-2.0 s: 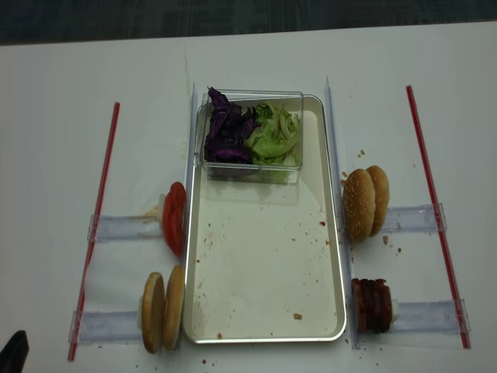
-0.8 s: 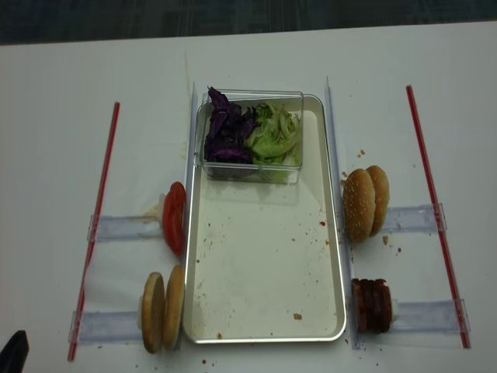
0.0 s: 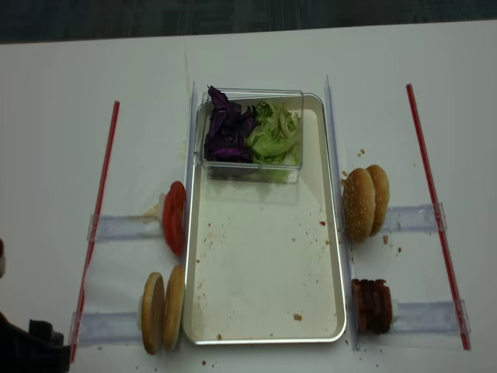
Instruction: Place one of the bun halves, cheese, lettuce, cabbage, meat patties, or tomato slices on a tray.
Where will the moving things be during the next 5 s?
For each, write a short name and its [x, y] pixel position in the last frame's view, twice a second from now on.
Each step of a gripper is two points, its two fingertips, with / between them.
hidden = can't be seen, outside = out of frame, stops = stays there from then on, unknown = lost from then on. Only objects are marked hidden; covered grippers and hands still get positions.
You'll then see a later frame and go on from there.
robot's left gripper: outside/[26, 342] outside/[39, 353] [4, 319]/[50, 317] [16, 293]/[60, 290] [78, 282]/[122, 284] [145, 310]/[189, 319] [162, 308]/[207, 315] [163, 304]/[205, 314] [163, 300]/[191, 307] [173, 303]/[179, 305] [185, 280]/[191, 281]

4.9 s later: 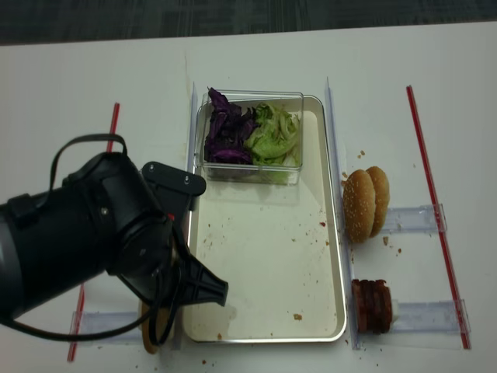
plain bun half: hidden [177, 264] [158, 250] [124, 228] [159, 217] [231, 195] [240, 210] [247, 226] [253, 243] [253, 248] [253, 252]
robot's left gripper: [180, 289]/[185, 290] [197, 254]/[202, 255] [156, 234]/[161, 235] [108, 215]/[113, 215] [160, 206]/[164, 205] [251, 191]/[254, 190] [266, 205]/[269, 205] [275, 227]/[278, 226] [274, 238]/[277, 238] [262, 242]/[290, 236] [260, 242]/[293, 234]

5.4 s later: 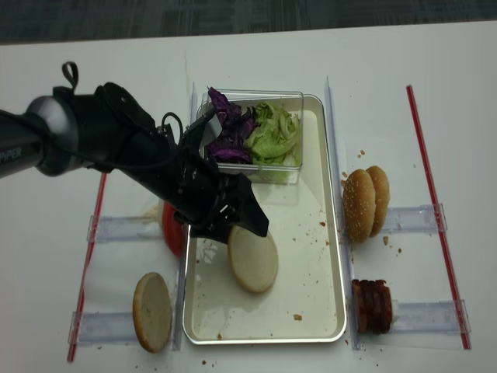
plain bun half: [252, 256] [257, 260] [261, 264] stops
robot's left gripper: [260, 241]/[293, 233] [259, 240]/[292, 232] [262, 225]/[295, 218] [266, 195]/[303, 190] [195, 220]/[236, 223] [114, 228]/[160, 237] [78, 218]/[125, 220] [6, 216]/[55, 208] outside/[38, 240] outside/[16, 299] outside/[9, 337]

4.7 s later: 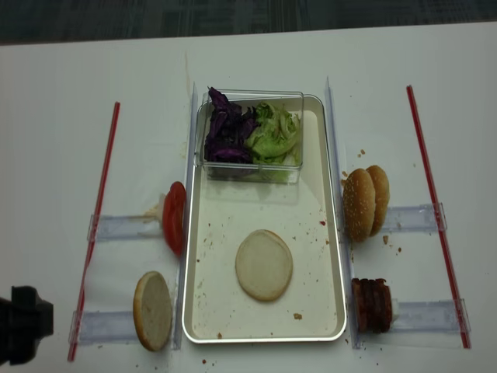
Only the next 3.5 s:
robot's left gripper: outside/[11, 318] outside/[12, 331] outside/[4, 332] outside stops

